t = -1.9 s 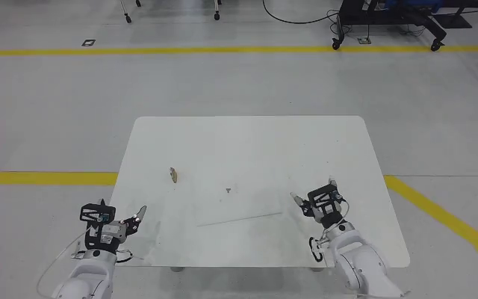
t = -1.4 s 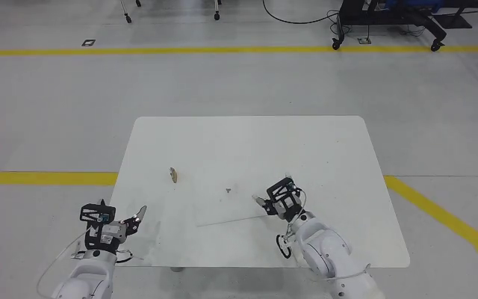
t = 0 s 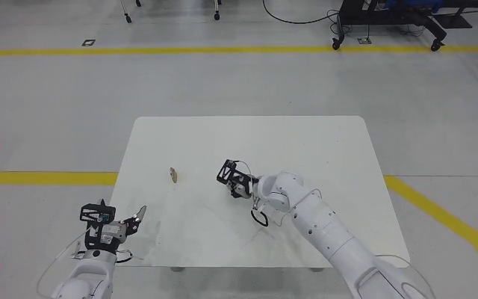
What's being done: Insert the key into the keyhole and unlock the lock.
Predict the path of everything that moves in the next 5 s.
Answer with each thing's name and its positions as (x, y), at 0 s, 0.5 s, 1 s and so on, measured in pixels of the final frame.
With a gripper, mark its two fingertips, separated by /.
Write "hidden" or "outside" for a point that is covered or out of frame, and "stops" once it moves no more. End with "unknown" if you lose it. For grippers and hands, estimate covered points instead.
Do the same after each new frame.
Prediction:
small metal key: hidden (241, 181) (255, 185) (247, 186) (235, 192) (223, 200) (220, 200) (216, 199) (214, 200) (216, 202) (220, 200)
robot's left gripper: (100, 202)/(149, 209) (100, 202)/(149, 209) (100, 202)/(149, 209) (166, 201)/(177, 214) (200, 209)/(197, 213) (215, 201)/(205, 202) (216, 200)/(215, 202) (213, 197)/(213, 197) (208, 198)/(208, 198) (208, 199)/(208, 199) (155, 191)/(156, 197)
robot's right gripper: (226, 185)/(226, 184) (239, 179)/(239, 179) (253, 183)/(253, 183) (242, 184)/(242, 184) (230, 197)/(231, 196) (221, 196)/(221, 196) (217, 199)/(217, 198) (216, 201)/(217, 198) (214, 213)/(218, 197) (213, 208)/(213, 208) (229, 198)/(229, 198)

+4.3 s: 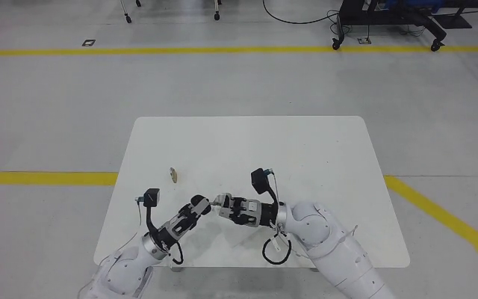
small metal key: (214, 203) (218, 201) (223, 199) (227, 197) (227, 197) (227, 197) (227, 197) (227, 197) (227, 197) (227, 197) (238, 173)
brass padlock: (173, 175) (173, 175) (173, 175) (173, 175) (174, 174) (175, 174) (175, 173) (178, 169) (193, 164) (194, 165) (210, 176)
robot's left gripper: (208, 199)/(208, 199) (194, 195)/(195, 201) (135, 178)/(162, 184) (150, 172)/(188, 168) (166, 171)/(183, 169) (172, 174)/(172, 174) (171, 173)/(180, 173) (175, 169)/(176, 169) (189, 161)/(189, 161) (190, 163)/(190, 163) (203, 171)/(203, 171)
robot's right gripper: (212, 211)/(214, 204) (220, 202)/(220, 201) (230, 198)/(230, 198) (230, 198)/(230, 198) (230, 198)/(230, 198) (230, 198)/(230, 198) (230, 198)/(230, 198) (230, 198)/(230, 198) (230, 198)/(230, 198) (230, 198)/(230, 198) (243, 172)/(243, 172)

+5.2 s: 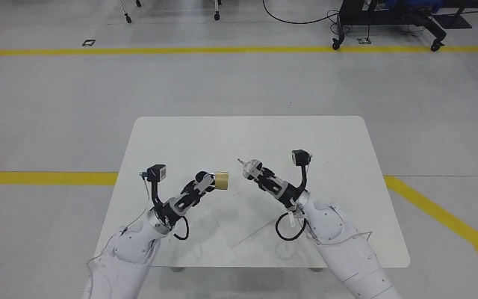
small metal key: (243, 163) (237, 170) (232, 183) (238, 185) (246, 180) (249, 181) (242, 191) (248, 191) (239, 199) (235, 201) (234, 201)
brass padlock: (217, 180) (224, 185) (224, 184) (220, 178) (216, 176) (212, 176) (209, 178) (217, 183) (220, 186) (222, 189) (223, 191)
robot's left gripper: (212, 176)/(212, 176) (224, 178)/(224, 178) (227, 176)/(227, 177) (222, 171)/(222, 171) (221, 169)/(221, 169) (218, 172)/(218, 172) (215, 174)/(215, 174) (221, 176)/(221, 176) (224, 182)/(224, 182) (224, 183)/(224, 183) (227, 187)/(227, 187)
robot's right gripper: (245, 165)/(245, 165) (239, 170)/(239, 170) (232, 186)/(232, 186) (245, 184)/(245, 184) (246, 184)/(246, 183) (252, 186)/(252, 186) (242, 196)/(243, 196) (248, 194)/(248, 193) (240, 202)/(240, 202) (236, 205)/(236, 205) (235, 205)/(235, 205)

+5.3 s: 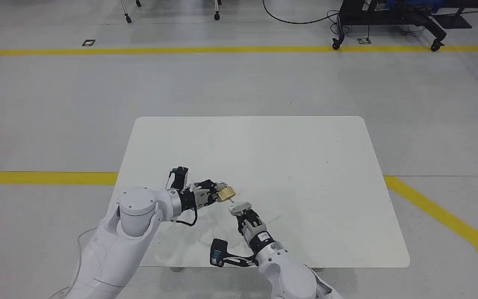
small metal key: (233, 202) (233, 201) (232, 201) (232, 200) (232, 198) (232, 197) (232, 194) (230, 190) (229, 186) (230, 190) (226, 187)
brass padlock: (223, 191) (223, 191) (223, 191) (223, 191) (223, 191) (222, 191) (221, 188) (220, 183) (219, 179) (220, 182) (217, 179)
robot's left gripper: (227, 187)/(227, 187) (226, 187)/(227, 187) (226, 187)/(226, 187) (226, 189)/(227, 188) (230, 191)/(230, 191) (229, 192)/(229, 191) (215, 176)/(215, 175) (212, 169)/(212, 168) (220, 174)/(220, 173) (222, 176)/(222, 176) (218, 173)/(218, 173)
robot's right gripper: (236, 205)/(236, 204) (237, 203)/(237, 203) (236, 202)/(236, 202) (235, 203)/(235, 202) (231, 204)/(231, 204) (237, 203)/(237, 199) (239, 218)/(256, 182) (235, 218)/(252, 183) (235, 194)/(235, 194) (234, 194)/(235, 194) (234, 201)/(245, 183)

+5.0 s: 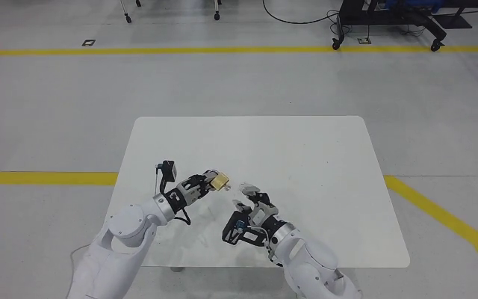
small metal key: (226, 187) (231, 192) (231, 193) (231, 193) (232, 196) (233, 198) (235, 199) hidden hidden hidden hidden
brass padlock: (217, 179) (222, 183) (222, 183) (222, 182) (223, 185) (224, 188) (226, 190) (228, 191) (233, 191) (243, 191) hidden
robot's left gripper: (218, 173)/(218, 173) (225, 179)/(225, 178) (225, 178)/(225, 177) (220, 171)/(220, 171) (220, 173)/(220, 173) (224, 179)/(224, 178) (225, 179)/(225, 179) (229, 183)/(229, 183) (228, 182)/(228, 181) (210, 184)/(215, 171) (194, 180)/(195, 167)
robot's right gripper: (234, 201)/(245, 183) (230, 199)/(238, 185) (233, 194)/(233, 193) (231, 195)/(231, 194) (233, 194)/(233, 194) (228, 204)/(246, 174) (223, 216)/(240, 179) (227, 199)/(232, 188) (233, 191)/(234, 190) (239, 187)/(240, 186) (229, 191)/(233, 184)

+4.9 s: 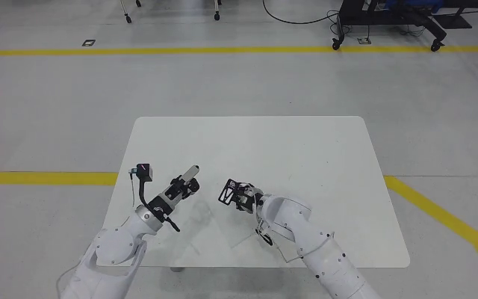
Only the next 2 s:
robot's left gripper: (195, 180)/(196, 167) (193, 180)/(193, 165) (183, 174)/(180, 156) (172, 168)/(173, 151) (147, 158)/(156, 147)
robot's right gripper: (231, 192)/(232, 190) (229, 202)/(255, 165) (248, 209)/(284, 170) (257, 200)/(296, 165) (354, 179)/(400, 172)

